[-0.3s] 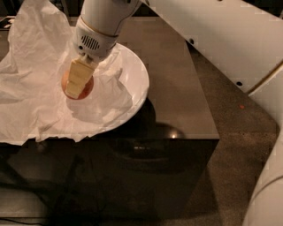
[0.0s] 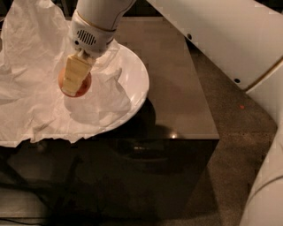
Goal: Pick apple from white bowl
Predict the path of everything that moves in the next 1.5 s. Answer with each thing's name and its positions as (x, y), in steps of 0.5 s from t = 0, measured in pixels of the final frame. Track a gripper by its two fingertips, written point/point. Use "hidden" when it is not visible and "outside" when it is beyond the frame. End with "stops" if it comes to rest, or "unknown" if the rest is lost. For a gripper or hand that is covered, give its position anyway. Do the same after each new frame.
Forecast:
red apple: (75, 81) (80, 76) (88, 65) (85, 52)
crumpled white paper: (50, 81) (66, 87) (81, 96) (81, 96)
robot gripper: (68, 93)/(82, 79) (74, 88)/(88, 74) (80, 76)/(95, 63) (77, 64)/(92, 50)

